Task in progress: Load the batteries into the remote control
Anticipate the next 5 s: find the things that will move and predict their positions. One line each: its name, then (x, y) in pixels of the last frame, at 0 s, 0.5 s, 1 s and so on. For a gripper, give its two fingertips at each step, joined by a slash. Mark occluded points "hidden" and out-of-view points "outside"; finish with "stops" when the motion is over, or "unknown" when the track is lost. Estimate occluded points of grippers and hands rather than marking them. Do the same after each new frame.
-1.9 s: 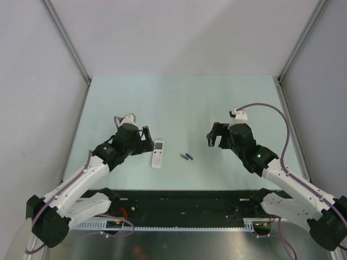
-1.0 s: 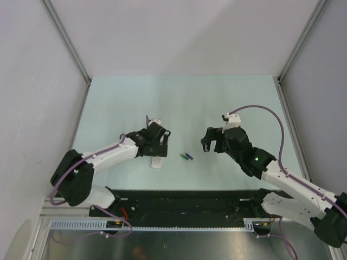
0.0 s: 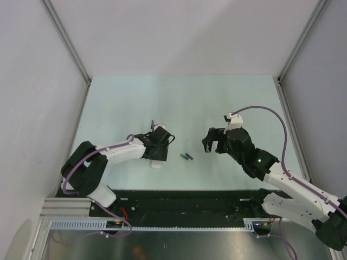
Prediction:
white remote control: (157, 154) (157, 154) (173, 134) (182, 140) (185, 140) (178, 135) (177, 134) (185, 145) (187, 147) (189, 148) (190, 148)
robot's left gripper: (149, 156)/(161, 157) (153, 156)/(160, 157) (170, 135)/(176, 137) (183, 141)/(185, 146) (183, 140)/(188, 145) (175, 136)/(182, 140) (177, 136)/(181, 141) (186, 146)/(187, 152) (189, 147)/(188, 152) (189, 148)/(187, 153) (183, 139)/(184, 149)
robot's right gripper: (203, 140)/(221, 138) (203, 140)/(221, 138) (204, 134)/(219, 132) (203, 134)/(212, 129) (192, 133)/(204, 130) (186, 132)/(201, 130) (197, 129)/(210, 124) (190, 134)/(196, 125) (183, 140)/(188, 131) (184, 139)/(186, 134) (186, 141)/(190, 136)

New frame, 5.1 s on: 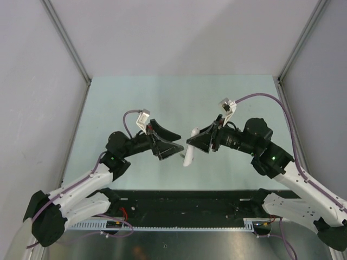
white remote control: (191, 147) (195, 143) (194, 146) (192, 146) (190, 143) (186, 142) (186, 142) (180, 140) (172, 133) (176, 135) (179, 137)
robot's left gripper: (181, 137)/(183, 146) (173, 134)/(184, 143) (180, 139)/(190, 148) (188, 138)/(194, 144) (191, 139)/(194, 142) (193, 139)/(194, 140) (193, 139)/(194, 140) (190, 140)/(190, 141) (177, 129)/(178, 129) (183, 131)/(183, 131) (186, 132)/(186, 132)
robot's right gripper: (188, 139)/(192, 135) (192, 134)/(200, 133) (190, 138)/(199, 137) (188, 137)/(197, 137) (186, 135)/(195, 135) (184, 134)/(192, 134) (182, 132)/(196, 133) (196, 121)/(211, 122) (191, 147)/(200, 146) (180, 143)/(184, 142) (177, 143)/(177, 143)

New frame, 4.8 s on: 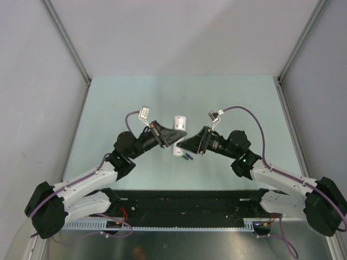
white remote control: (179, 136) (180, 139) (180, 141) (181, 144) (182, 145) (180, 144) (175, 146) (172, 148) stops
robot's left gripper: (185, 132)/(186, 132) (185, 132)/(187, 132) (187, 132)/(187, 133) (185, 134)/(187, 134) (187, 137)/(188, 138) (186, 136)/(186, 137) (178, 139)/(179, 139) (176, 143)/(177, 143) stops
robot's right gripper: (177, 143)/(179, 143) (176, 147)/(176, 147) (179, 149)/(179, 148) (182, 152)/(182, 151) (181, 152)/(182, 152) (183, 148)/(187, 145) (188, 158)/(199, 148) (182, 159)/(191, 149) (176, 162)/(184, 151) (174, 163)/(181, 154) (174, 164)/(179, 156)

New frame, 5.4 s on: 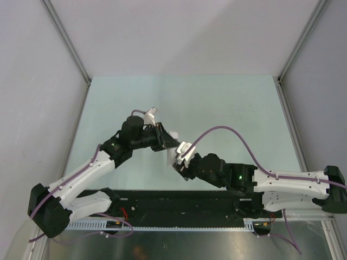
robot's left gripper: (177, 144)/(179, 144) (178, 144)/(179, 144) (178, 143)/(179, 143) (178, 142)/(179, 142) (179, 142)/(180, 142) (179, 142)/(180, 142) (180, 142)/(181, 142) (181, 142)/(182, 141) (182, 142)/(183, 141) (183, 148)/(184, 148) (182, 147)/(183, 147)
robot's right gripper: (174, 166)/(180, 156) (175, 163)/(180, 155) (175, 162)/(179, 157) (177, 160)/(177, 160) (177, 160)/(177, 160) (177, 160)/(177, 160) (178, 160)/(178, 160) (179, 160)/(179, 160) (180, 159)/(180, 159) (181, 155)/(182, 155) (179, 164)/(184, 155)

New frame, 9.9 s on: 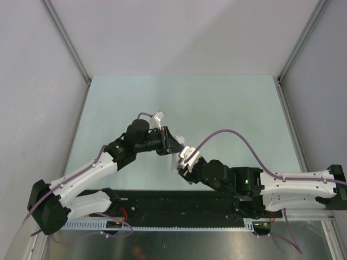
robot's left gripper: (184, 149)/(185, 149) (184, 149)/(185, 149) (184, 149)/(185, 149) (183, 148)/(184, 148) (183, 147)/(184, 147) (183, 148)/(184, 147) (183, 147)/(184, 147) (183, 146)/(184, 145) (186, 152)/(187, 152) (181, 150)/(182, 149) (177, 146)/(178, 146)
robot's right gripper: (178, 168)/(184, 159) (177, 169)/(184, 158) (178, 170)/(185, 159) (177, 170)/(184, 160) (177, 168)/(184, 159) (178, 166)/(185, 156) (178, 165)/(184, 157) (179, 164)/(185, 156) (181, 156)/(188, 148) (182, 156)/(200, 140) (181, 155)/(199, 140)

